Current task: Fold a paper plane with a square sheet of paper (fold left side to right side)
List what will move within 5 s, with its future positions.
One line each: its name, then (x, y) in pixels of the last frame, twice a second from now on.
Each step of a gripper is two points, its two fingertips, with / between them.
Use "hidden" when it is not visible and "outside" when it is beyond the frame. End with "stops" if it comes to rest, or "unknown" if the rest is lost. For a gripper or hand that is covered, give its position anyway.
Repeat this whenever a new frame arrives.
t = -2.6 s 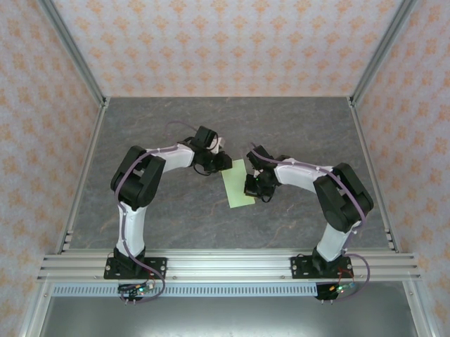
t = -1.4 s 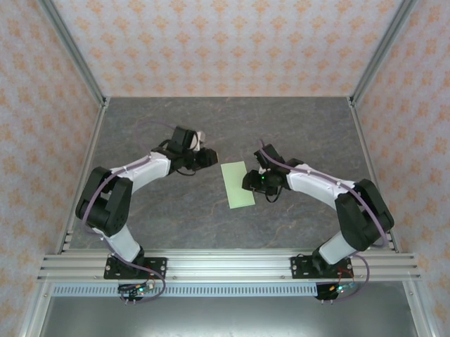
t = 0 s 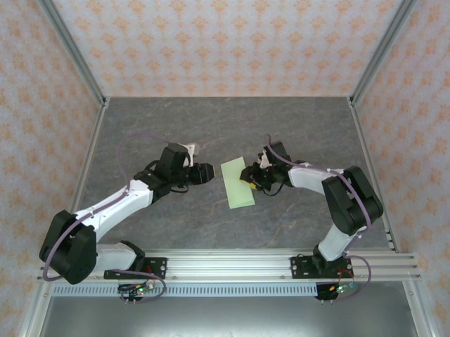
robot's left gripper: (205, 173)/(213, 171) (202, 172)/(211, 172) (204, 175)/(214, 177) (215, 187)/(225, 192) (232, 196)/(245, 208) (238, 191)/(252, 205) (238, 191)/(248, 201) (242, 195)/(246, 198) (244, 197)/(244, 197) (237, 193)/(237, 193) (233, 189)/(233, 189)
robot's right gripper: (240, 179)/(246, 183) (241, 178)/(241, 179) (243, 167)/(243, 168) (242, 172)/(245, 174) (242, 173)/(245, 175) (242, 173)/(245, 175) (243, 173)/(245, 175) (243, 174)/(246, 177) (242, 172)/(246, 175) (248, 154)/(258, 162) (250, 191)/(251, 191)

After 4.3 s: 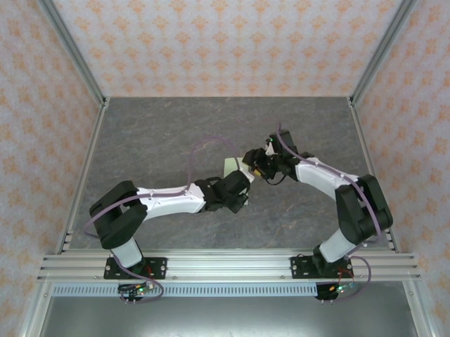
robot's left gripper: (239, 195)/(239, 195) (235, 190)/(235, 190) (231, 187)/(231, 187) (226, 186)/(226, 186) stops
robot's right gripper: (244, 162)/(252, 169) (252, 174)/(256, 177) (246, 197)/(246, 197) (246, 200)/(247, 200) (247, 200)/(247, 200) (247, 200)/(247, 201) (247, 200)/(247, 201) (247, 200)/(247, 201) (247, 201)/(247, 201) (247, 201)/(247, 201) (246, 196)/(246, 196)

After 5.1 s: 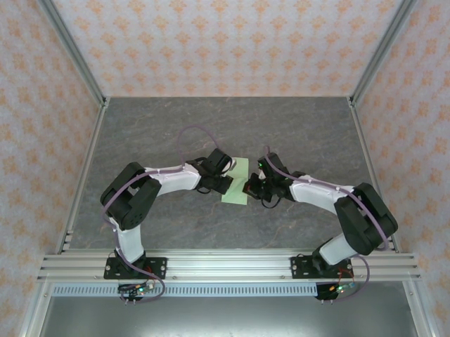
robot's left gripper: (225, 184)/(225, 184) (225, 184)/(225, 184) (225, 184)/(225, 184) (225, 184)/(225, 184) (225, 184)/(225, 184) (225, 184)/(225, 184) (220, 178)/(226, 180) (225, 187)/(229, 188) (228, 195)/(231, 196) (227, 194)/(229, 195) (225, 197)/(227, 198)
robot's right gripper: (244, 191)/(245, 191) (237, 178)/(237, 179) (233, 179)/(233, 180) (234, 183)/(235, 183) stops

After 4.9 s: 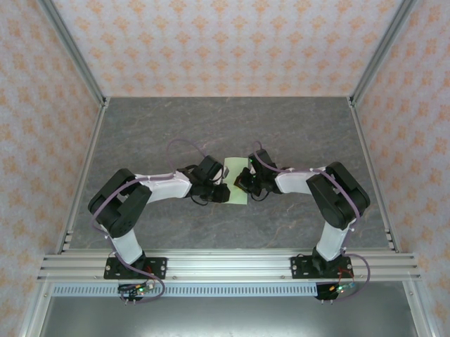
robot's right gripper: (236, 185)/(236, 185) (236, 185)/(236, 185) (237, 186)/(237, 186) (231, 191)/(231, 191) (230, 192)/(231, 192) (231, 192)/(232, 192) (235, 188)/(235, 189) (240, 184)/(241, 184) (248, 179)/(248, 179) (249, 171)/(250, 171) (240, 182)/(240, 182)

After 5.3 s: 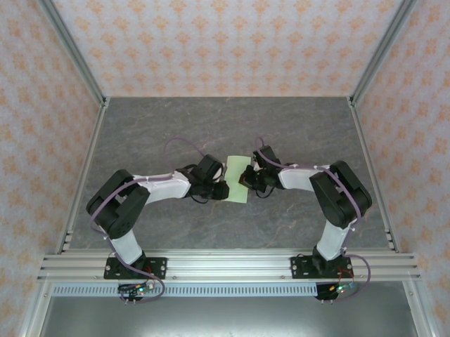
robot's left gripper: (224, 194)/(227, 194) (234, 189)/(234, 189) (234, 192)/(234, 192) (230, 195)/(230, 195) (225, 196)/(225, 196) (220, 195)/(220, 195) (215, 193)/(215, 193) (208, 192)/(208, 192) (204, 188)/(209, 186) (211, 186)/(218, 183) (207, 181)/(216, 178)
robot's right gripper: (241, 182)/(241, 183) (241, 183)/(241, 183) (241, 183)/(241, 183) (241, 183)/(241, 183) (241, 183)/(241, 183) (241, 183)/(241, 183) (240, 184)/(240, 184) (239, 184)/(240, 184) (244, 170)/(256, 176) (241, 178)/(250, 185) (236, 177)/(238, 178)

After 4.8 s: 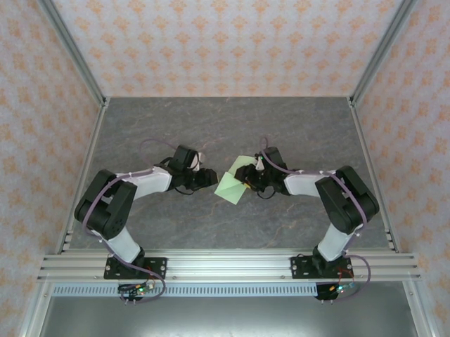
light green folded paper: (236, 180) (241, 156) (243, 119) (236, 118) (234, 126) (224, 153) (216, 179) (220, 186) (225, 187) stops
robot's left gripper: (209, 184)/(217, 181) (198, 166)/(214, 160) (211, 127)/(220, 120) (227, 121)/(230, 118) (228, 121)/(228, 121) (226, 163)/(226, 163) (218, 181)/(218, 181) (225, 186)/(230, 189) (233, 176)/(249, 181) (202, 178)/(212, 174) (223, 166)/(228, 164)
robot's right gripper: (235, 177)/(242, 182) (248, 159)/(248, 159) (247, 121)/(248, 121) (239, 124)/(239, 124) (240, 125)/(241, 125) (290, 133)/(307, 137) (338, 145)/(361, 155) (336, 150)/(360, 159) (320, 152)/(345, 159) (255, 176)/(274, 174) (220, 225)/(234, 210)

